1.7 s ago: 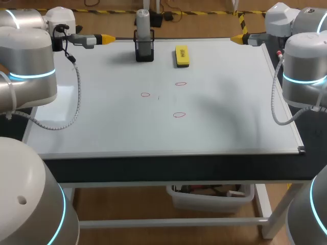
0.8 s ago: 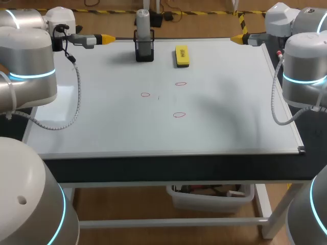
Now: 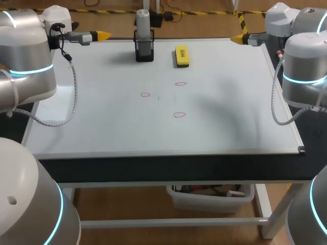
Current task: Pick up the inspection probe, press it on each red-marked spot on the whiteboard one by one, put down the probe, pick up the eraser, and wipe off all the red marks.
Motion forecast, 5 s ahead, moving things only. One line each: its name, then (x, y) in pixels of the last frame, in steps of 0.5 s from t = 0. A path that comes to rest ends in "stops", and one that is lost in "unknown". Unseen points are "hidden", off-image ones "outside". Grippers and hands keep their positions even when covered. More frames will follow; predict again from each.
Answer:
robot's left gripper: (93, 29) (91, 29) (92, 26) (97, 24) (103, 21) (111, 21) (121, 21) (129, 20) (137, 20) (143, 20) (148, 22)

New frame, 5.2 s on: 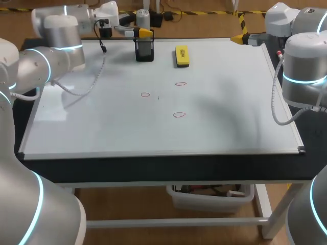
grey inspection probe: (144, 33) (144, 33) (144, 31) (143, 29) (143, 27) (143, 22) (143, 18) (141, 13) (131, 11) (117, 13) (103, 18)
robot's left gripper: (148, 22) (148, 22) (147, 21) (147, 20) (147, 17) (147, 13) (148, 6) outside outside (120, 0) (104, 7)

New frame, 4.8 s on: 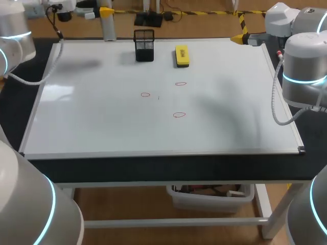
grey inspection probe: (107, 16) (97, 22) (90, 27) stops
robot's left gripper: (110, 4) (99, 12) (94, 18) stops
robot's right gripper: (248, 27) (248, 27) (248, 27) (248, 27) (248, 27) (248, 26) (242, 21) (237, 13) (227, 12) (215, 15) (207, 19)

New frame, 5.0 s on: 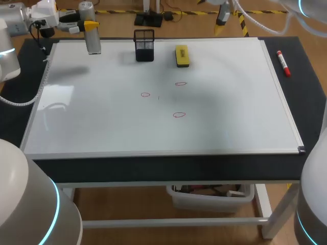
robot's right gripper: (207, 19) (206, 20) (206, 20) (202, 23) (195, 29) (189, 36) (185, 42) (184, 47) (184, 49) (185, 52) (184, 54)

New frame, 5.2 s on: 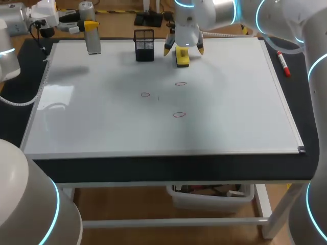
yellow whiteboard eraser: (182, 56) (184, 56) (185, 53) (196, 49) (207, 48) (218, 54) (224, 56) stops
robot's right gripper: (184, 54) (184, 54) (186, 52) (197, 45) (210, 47) (222, 54) (228, 55) (231, 57) (232, 58) (230, 55) (230, 55)

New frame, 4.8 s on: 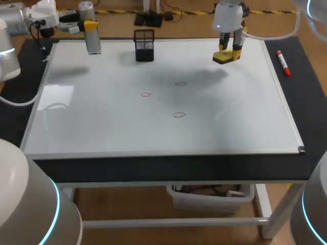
grey inspection probe: (90, 28) (93, 31) (99, 36) (109, 46) (121, 59) (130, 65) (138, 70) (141, 72) stops
robot's left gripper: (93, 17) (94, 18) (102, 25) (113, 37) (127, 51) (135, 57) (144, 61) (147, 63) stops

